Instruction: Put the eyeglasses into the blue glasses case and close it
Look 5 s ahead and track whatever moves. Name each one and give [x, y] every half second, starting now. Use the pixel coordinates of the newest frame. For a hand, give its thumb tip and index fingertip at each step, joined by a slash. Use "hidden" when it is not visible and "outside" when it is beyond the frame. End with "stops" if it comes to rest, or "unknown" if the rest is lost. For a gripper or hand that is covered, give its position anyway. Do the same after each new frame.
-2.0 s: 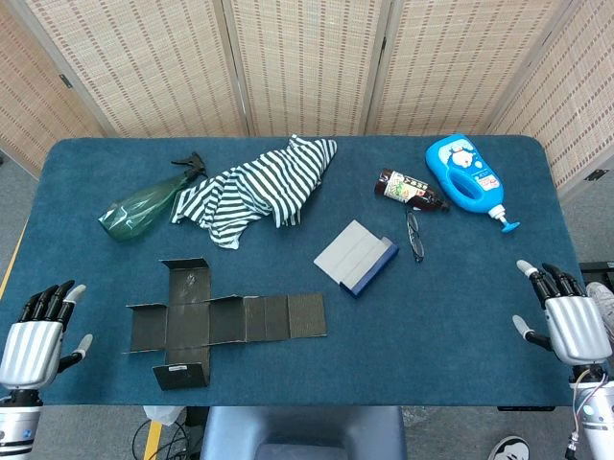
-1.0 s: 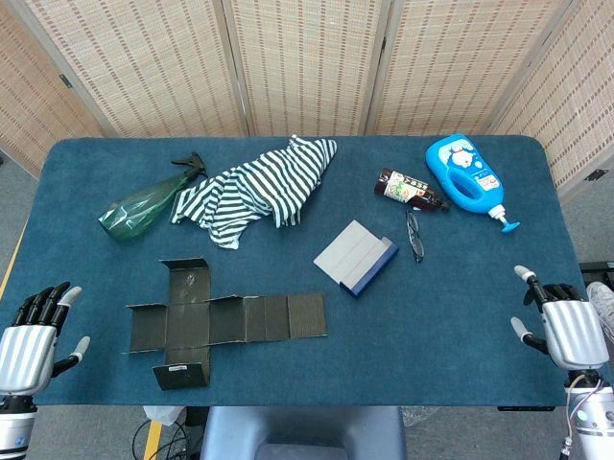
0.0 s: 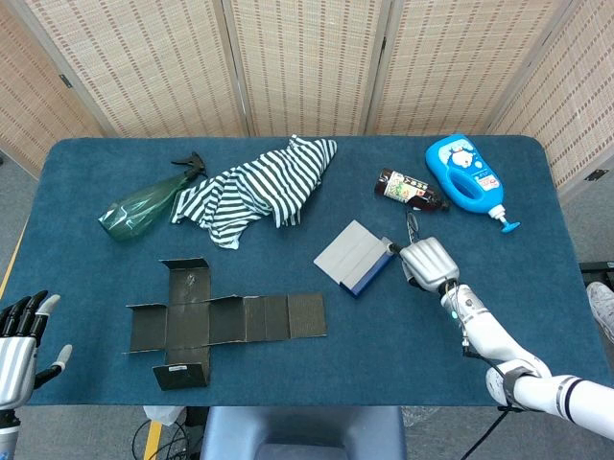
blue glasses case: [356, 258] [356, 258] [358, 261] [378, 281] [382, 286] [407, 283] [414, 282] [404, 290] [378, 311] [373, 315] [373, 315]
left robot hand: [69, 346]/[58, 296] [66, 348]/[56, 298] [67, 349]/[57, 299] [75, 346]/[65, 297] [68, 350]/[56, 300] [62, 352]/[50, 302] [68, 350]/[57, 301] [74, 349]/[65, 299] [71, 350]/[61, 301] [68, 351]/[57, 302] [59, 355]/[46, 305]
right robot hand: [408, 276]/[391, 247] [400, 266]/[385, 240] [401, 276]/[387, 252] [410, 303]/[394, 281] [371, 312]/[353, 297] [376, 292]/[359, 279] [412, 296]/[392, 272] [422, 319]/[400, 289] [393, 341]/[365, 310] [384, 331]/[349, 291] [361, 320]/[326, 284]

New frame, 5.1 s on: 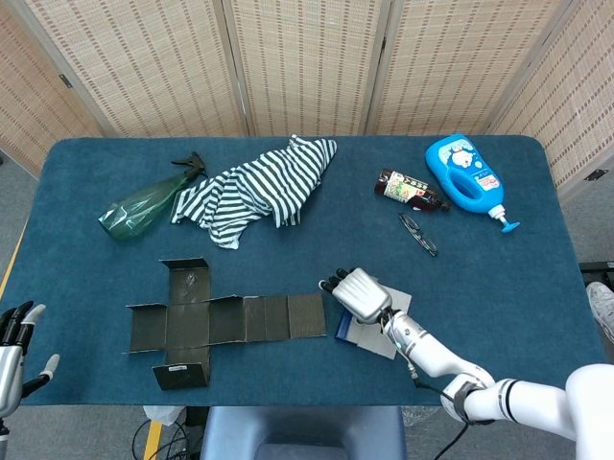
blue glasses case: [373, 315] [367, 304] [356, 284] stops
thin-framed eyeglasses: [418, 235] [418, 235] [418, 235] [418, 235] [418, 235] [418, 235] [416, 235] [399, 245] [383, 256] [386, 255] [403, 253]
left robot hand: [57, 356]/[43, 306] [55, 356]/[42, 307] [56, 356]/[43, 306] [58, 355]/[46, 305] [65, 355]/[53, 305] stops
right robot hand: [356, 318]/[320, 284] [349, 295]/[330, 268] [343, 271]/[325, 242] [380, 262]/[352, 207] [427, 245]/[416, 215] [444, 245]/[437, 223] [431, 247]/[425, 226] [411, 258]/[402, 238] [396, 273]/[384, 251] [398, 280]/[385, 261] [424, 271]/[414, 252]

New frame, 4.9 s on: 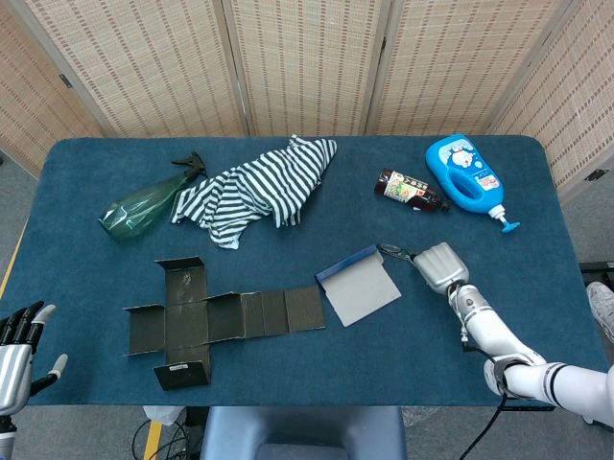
thin-framed eyeglasses: [401, 254] [413, 251] stops
right robot hand: [422, 274]/[412, 257] [433, 257]/[422, 234] [425, 257]/[415, 235] [425, 259]/[413, 233] [431, 260]/[420, 230] [431, 263]/[420, 233] [430, 270]/[417, 229] [431, 264]/[417, 230] [426, 265]/[412, 233] [415, 257]/[403, 231] [415, 257]/[404, 237]

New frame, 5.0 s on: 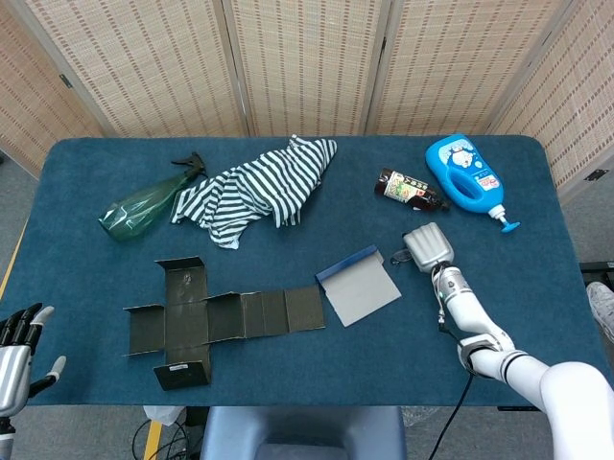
thin-framed eyeglasses: [413, 253] [417, 261] [412, 262] [394, 274] [371, 282] [366, 287] [370, 291] [364, 286] [353, 278] [352, 275] [353, 271]
left robot hand: [63, 357]/[53, 308] [63, 357]/[53, 307] [63, 356]/[53, 307] [63, 357]/[52, 308] [57, 360]/[45, 310] [56, 359]/[44, 311] [57, 359]/[45, 311] [56, 361]/[44, 312] [53, 362]/[40, 313] stops
right robot hand: [414, 257]/[404, 237] [416, 263]/[408, 244] [414, 267]/[405, 247] [397, 277]/[386, 257] [374, 285]/[361, 266] [371, 287]/[352, 260] [376, 290]/[353, 252] [360, 284]/[335, 246] [349, 278]/[322, 238] [350, 275]/[322, 235] [346, 270]/[319, 228]

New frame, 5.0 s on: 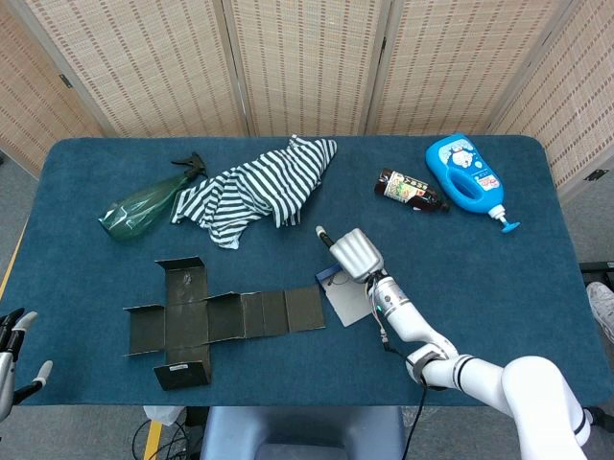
blue glasses case: [358, 286] [358, 286] [358, 286] [358, 286] [356, 283] [346, 273] [346, 271] [359, 291] [354, 292] [349, 290] [348, 290]
thin-framed eyeglasses: [353, 271] [353, 271] [353, 271] [353, 271] [352, 270] [345, 265] [345, 265] [357, 289] hidden hidden hidden
left robot hand: [50, 362]/[35, 313] [56, 359]/[43, 311] [63, 358]/[52, 309] [64, 359]/[53, 310] [60, 360]/[49, 310] [59, 360]/[46, 310] [57, 361]/[44, 311] [60, 360]/[49, 311] [56, 362]/[43, 312] stops
right robot hand: [345, 269]/[319, 228] [369, 280]/[342, 241] [397, 305]/[375, 269] [394, 308]/[372, 274] [388, 304]/[366, 273] [376, 296]/[357, 270] [364, 296]/[347, 275] [378, 314]/[362, 291] [365, 299]/[347, 276] [353, 294]/[332, 265] [355, 291]/[325, 253]

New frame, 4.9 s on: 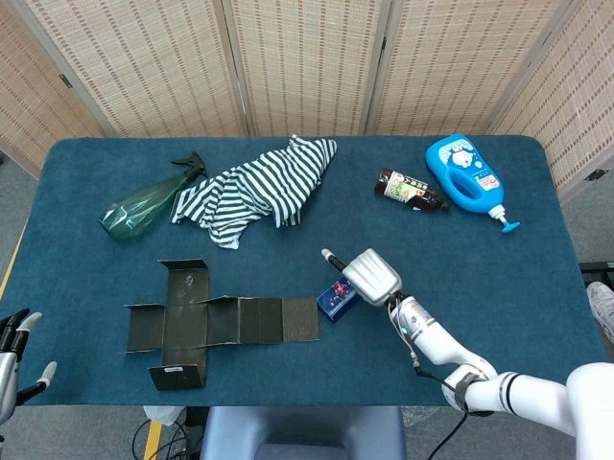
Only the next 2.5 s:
blue glasses case: [348, 290] [348, 290] [349, 289] [361, 292] [363, 277] [363, 278]
left robot hand: [54, 363]/[40, 314] [55, 364]/[41, 314] [55, 364]/[42, 315] [56, 364]/[43, 315] [59, 362]/[46, 313] [65, 358]/[54, 309]
right robot hand: [355, 290]/[324, 251] [357, 295]/[328, 263] [351, 301]/[335, 280] [359, 300]/[345, 280] [373, 286]/[353, 256] [403, 286]/[373, 235]

